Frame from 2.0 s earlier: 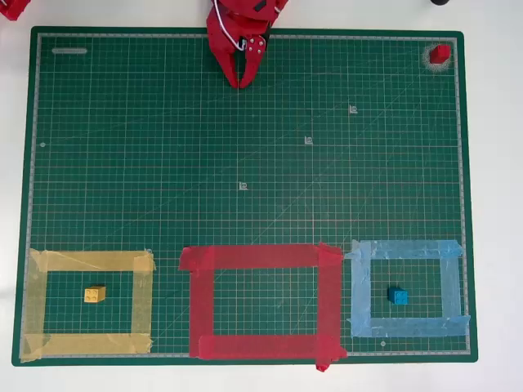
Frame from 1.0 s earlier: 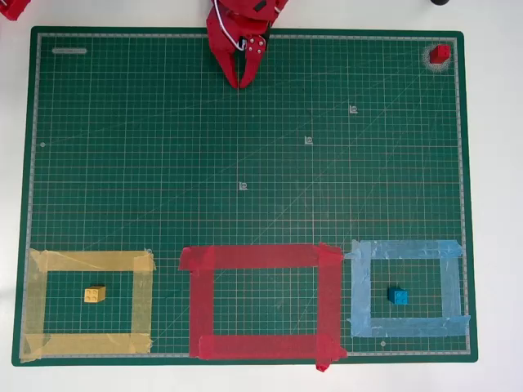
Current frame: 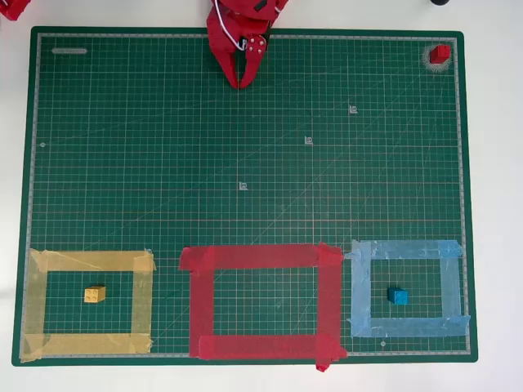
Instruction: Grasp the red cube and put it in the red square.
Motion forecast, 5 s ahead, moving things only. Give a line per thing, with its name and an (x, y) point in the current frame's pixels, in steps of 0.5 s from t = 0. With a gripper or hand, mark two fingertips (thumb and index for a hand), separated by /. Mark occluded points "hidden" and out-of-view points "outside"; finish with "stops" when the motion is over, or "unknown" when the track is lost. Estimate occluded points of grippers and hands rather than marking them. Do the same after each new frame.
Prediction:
human hand: outside outside (11, 7)/(39, 8) (29, 3)/(59, 5) (49, 3)/(82, 2) (62, 3)/(94, 2) (82, 2)/(116, 2) (88, 2)/(121, 1) (115, 6)/(141, 2) (126, 8)/(151, 2) (130, 7)/(156, 1)
gripper: (239, 90)/(240, 90) (306, 81)/(307, 80) (398, 60)/(399, 59) (413, 50)/(413, 49) (420, 46)/(420, 45) (409, 56)/(410, 55) (421, 45)/(424, 38) (424, 38)/(429, 20) (433, 51)/(439, 31) (442, 61)/(449, 41) (444, 56)/(450, 36)

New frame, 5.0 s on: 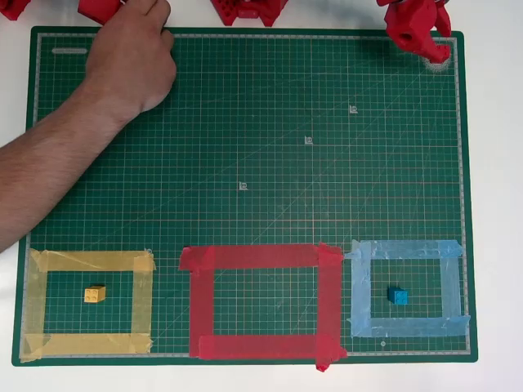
red cube: (440, 54) (440, 54) (440, 54) (440, 54) (440, 54) (440, 55) (440, 56) (447, 37) (455, 41) (356, 105) (277, 151)
human hand: (129, 7)/(155, 1) (136, 9)/(160, 1) (141, 11)/(166, 1) (141, 11)/(166, 1) (144, 14)/(166, 2) (145, 13)/(167, 1) (145, 12)/(168, 1) (107, 2)/(138, 1) (18, 5)/(46, 5) outside outside
gripper: (444, 57)/(450, 37) (440, 57)/(445, 37) (448, 59)/(453, 39) (451, 58)/(457, 38) (450, 59)/(456, 39) (444, 63)/(450, 44) (443, 63)/(446, 54) (449, 43)/(452, 34) (457, 46)/(463, 35) (362, 118)/(374, 111) (262, 151)/(274, 150)

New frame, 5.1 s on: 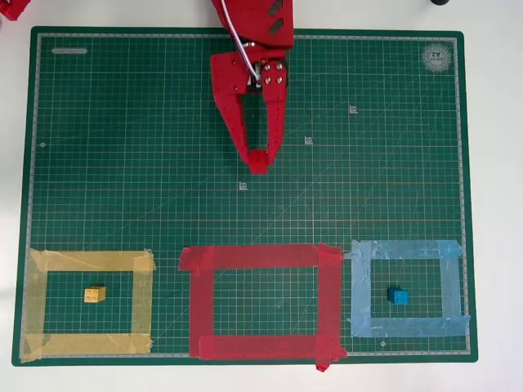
red cube: (258, 162) (248, 222) (238, 282) (242, 284) (247, 286) stops
gripper: (254, 164)/(266, 164) (239, 261)/(251, 262) (235, 288)/(245, 289) (236, 290)/(246, 291) (242, 291)/(254, 292) (242, 290)/(260, 291) (274, 220)/(292, 219) (253, 129)/(254, 129) (242, 105)/(243, 105) (242, 92)/(243, 92) (242, 90)/(243, 90)

